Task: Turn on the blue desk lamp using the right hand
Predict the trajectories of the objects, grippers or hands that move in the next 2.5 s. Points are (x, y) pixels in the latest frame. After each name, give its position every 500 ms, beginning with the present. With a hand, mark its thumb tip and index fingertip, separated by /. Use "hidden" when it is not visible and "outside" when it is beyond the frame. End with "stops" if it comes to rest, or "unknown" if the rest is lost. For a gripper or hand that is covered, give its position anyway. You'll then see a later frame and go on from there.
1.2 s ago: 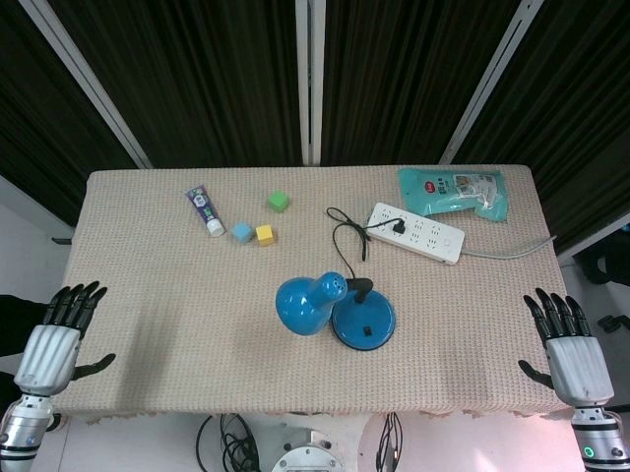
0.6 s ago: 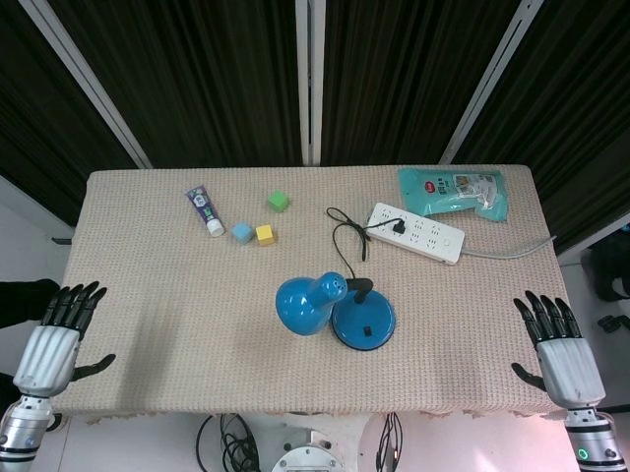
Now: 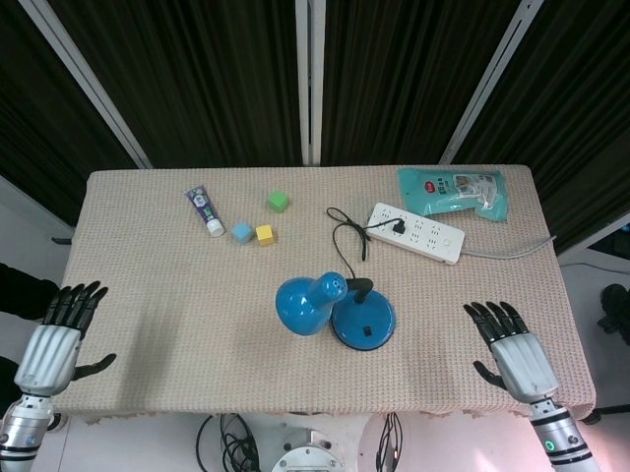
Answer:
right robot hand: (474, 363)/(465, 306) (403, 381)/(377, 325) (384, 372)/(361, 327) (390, 367)/(366, 329) (390, 371)/(367, 330) (392, 366)/(367, 328)

